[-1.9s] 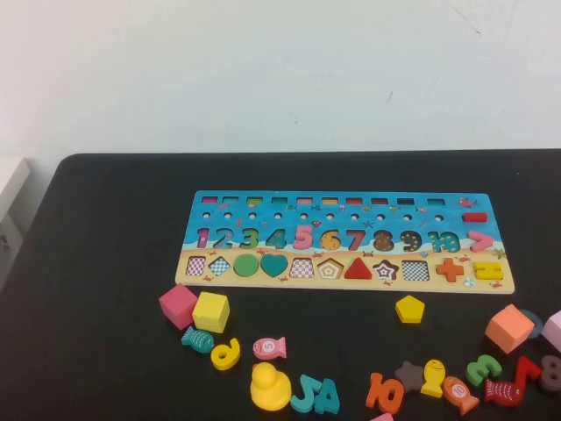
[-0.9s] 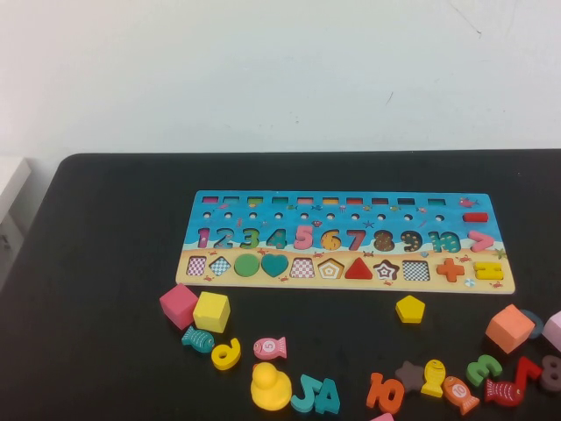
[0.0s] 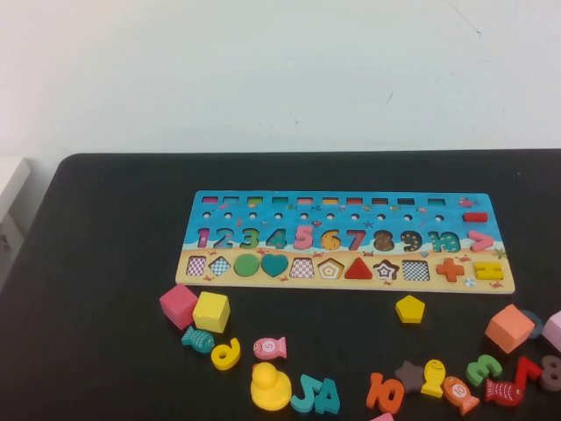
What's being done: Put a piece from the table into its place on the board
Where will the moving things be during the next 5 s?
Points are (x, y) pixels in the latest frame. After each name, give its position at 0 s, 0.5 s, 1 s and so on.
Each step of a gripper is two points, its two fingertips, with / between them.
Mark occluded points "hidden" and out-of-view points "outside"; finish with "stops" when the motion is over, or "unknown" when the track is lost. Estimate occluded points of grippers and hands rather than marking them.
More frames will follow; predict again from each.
yellow pentagon piece: (410, 310) (410, 310) (410, 310) (410, 310) (410, 310) (410, 310) (410, 310) (410, 310) (411, 310) (410, 296) (398, 267)
robot's right gripper: outside outside (559, 245)/outside (490, 273)/(499, 267) (430, 275)/(442, 274) (423, 315)/(437, 314) (406, 293)/(414, 292) (400, 314)/(447, 308) (393, 313)/(437, 308) (399, 311)/(427, 308) (386, 265)/(415, 264)

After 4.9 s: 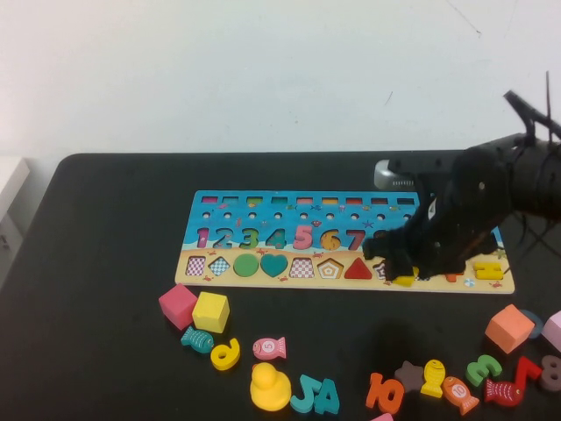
yellow pentagon piece: (404, 273) (375, 243) (327, 255) (334, 265) (335, 262) (331, 262) (328, 263) (331, 265) (336, 266) (343, 270) (350, 276)
number and shape puzzle board: (345, 241) (345, 241) (345, 241) (345, 241) (345, 241) (345, 241) (345, 241) (346, 241) (349, 242) (355, 246) (362, 251)
robot's right gripper: (390, 272)/(419, 271) (363, 241)/(390, 240) (313, 256)/(340, 255) (321, 268)/(347, 264) (322, 263)/(348, 259) (324, 262)/(350, 258) (314, 264)/(340, 261) (318, 269)/(343, 264) (326, 269)/(350, 263) (332, 276)/(357, 269) (339, 284)/(364, 277)

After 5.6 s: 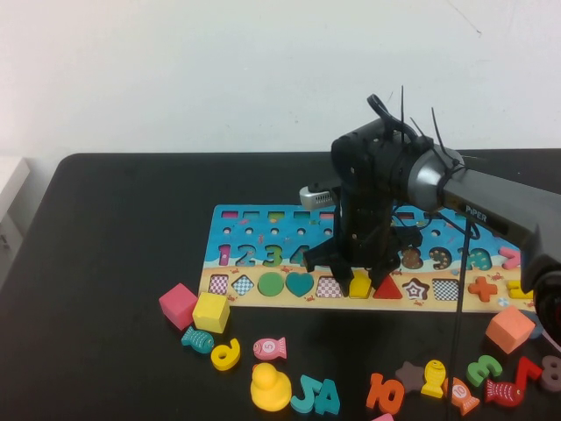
robot's right gripper: (348, 292)/(374, 285) (338, 260)/(375, 249) (347, 231)/(350, 230) (362, 280)/(363, 279) (355, 285)/(356, 285) (349, 253)/(350, 252) (378, 72)/(379, 71) (527, 178)/(529, 176) outside outside outside

